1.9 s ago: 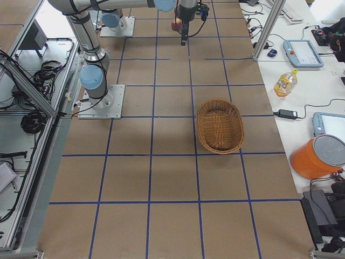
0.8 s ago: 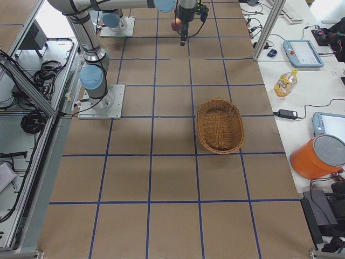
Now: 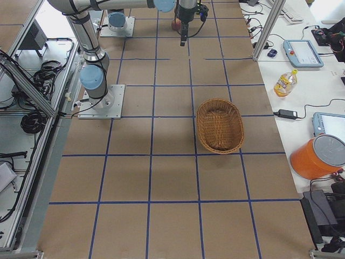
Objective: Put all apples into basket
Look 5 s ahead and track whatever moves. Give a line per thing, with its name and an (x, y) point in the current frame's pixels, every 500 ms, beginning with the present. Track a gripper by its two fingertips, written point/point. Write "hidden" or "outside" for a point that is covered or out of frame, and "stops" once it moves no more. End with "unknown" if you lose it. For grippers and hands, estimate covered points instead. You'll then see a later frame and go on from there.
red apple: (176, 25) (176, 25) (176, 25) (176, 25) hidden hidden (186, 36) (187, 50) (189, 54) (191, 56) (191, 57)
robot's left gripper: (178, 11)/(178, 17) (176, 16)/(176, 21) (177, 18)/(177, 23) (177, 18)/(178, 23) (175, 20)/(176, 25) (181, 19)/(181, 23) (186, 33)/(188, 37) (186, 47)/(189, 50) (189, 42)/(192, 48) (192, 19)/(193, 25) (186, 0)/(184, 5)
robot's right gripper: (183, 35)/(182, 46) (182, 36)/(182, 46) (182, 36)/(182, 46) (182, 36)/(182, 46) (182, 36)/(182, 46) (182, 36)/(182, 47) (182, 37)/(181, 47) (181, 37)/(181, 47) (180, 43)/(179, 53) (187, 45)/(186, 55) (195, 44)/(192, 53)

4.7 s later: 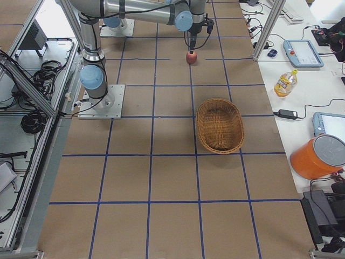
red apple: (191, 57) (191, 57) (191, 57) (191, 57) (195, 55) (198, 54) (204, 79) (210, 104) (214, 118) (216, 123) (216, 124)
dark red apple: hidden hidden hidden (180, 11) hidden hidden hidden (193, 41) (195, 47) (197, 52) (197, 52)
robot's left gripper: (190, 12)/(190, 17) outside/(181, 2) outside/(177, 1) (180, 1)/(177, 6) (179, 6)/(176, 11) (182, 8)/(179, 12) (185, 11)/(183, 15) (189, 29)/(190, 34) (193, 44)/(196, 49) (195, 44)/(198, 50) (198, 18)/(199, 24)
robot's right gripper: (192, 44)/(191, 53) (193, 44)/(191, 53) (191, 47)/(188, 56) (192, 50)/(189, 59) (192, 53)/(190, 60) (199, 48)/(196, 56) (212, 66)/(209, 75) (212, 96)/(212, 107) (215, 114)/(216, 126) (216, 116)/(216, 128) (216, 115)/(217, 128)

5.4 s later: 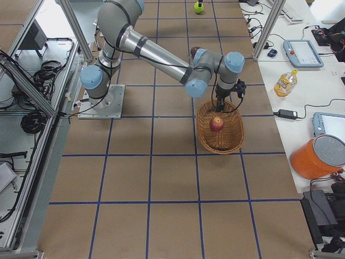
dark red apple: (197, 52) (197, 52) (198, 52) (198, 52) (198, 52) (197, 52) (199, 60) (204, 75) (208, 91) (214, 106) (221, 120)
green apple: (199, 8) (199, 8) hidden hidden hidden (200, 5) (199, 13) (198, 27) (197, 41) (197, 50) (198, 54)
robot's left gripper: (199, 0)/(200, 6) outside/(198, 0) outside/(199, 3) (198, 1)/(199, 7) (198, 4)/(199, 9) (199, 2)/(200, 6) (199, 6)/(199, 9) (198, 22)/(200, 25) (197, 41)/(199, 45) (195, 45)/(198, 50) (201, 20)/(204, 25)
robot's right gripper: (218, 98)/(218, 111) (214, 60)/(210, 70) (208, 44)/(200, 52) (204, 44)/(196, 51) (203, 45)/(195, 52) (203, 49)/(195, 56) (204, 49)/(197, 55) (211, 52)/(205, 59) (214, 81)/(211, 91) (220, 102)/(218, 113) (228, 120)/(229, 131)

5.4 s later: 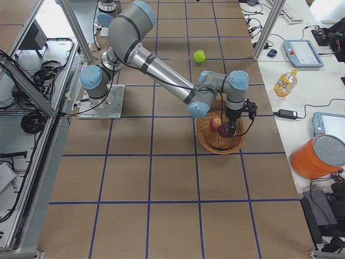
dark red apple: (226, 130) (230, 135) (230, 136) (228, 133) stops
green apple: (199, 56) (199, 56) (199, 56) (199, 56) (199, 56) (199, 56) (199, 56) (199, 56) (201, 55) (205, 58) (214, 77)
robot's right gripper: (231, 125)/(231, 137) (233, 126)/(232, 138) (227, 104)/(225, 117) (220, 70)/(218, 81) (210, 49)/(211, 59) (204, 44)/(207, 54) (199, 44)/(203, 54) (198, 50)/(202, 59) (198, 53)/(202, 61) (206, 49)/(210, 57) (222, 66)/(224, 77)

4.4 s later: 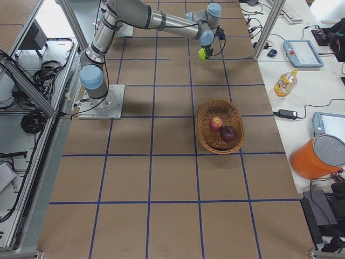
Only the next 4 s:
green apple: (204, 53) (212, 73) (220, 93) (217, 103) (212, 110) stops
robot's right gripper: (203, 50)/(207, 58) (219, 59)/(222, 70) (223, 88)/(225, 99) (216, 100)/(218, 111) (215, 100)/(216, 113) (214, 82)/(215, 95) (202, 49)/(200, 61) (184, 37)/(181, 48) (180, 33)/(177, 44)

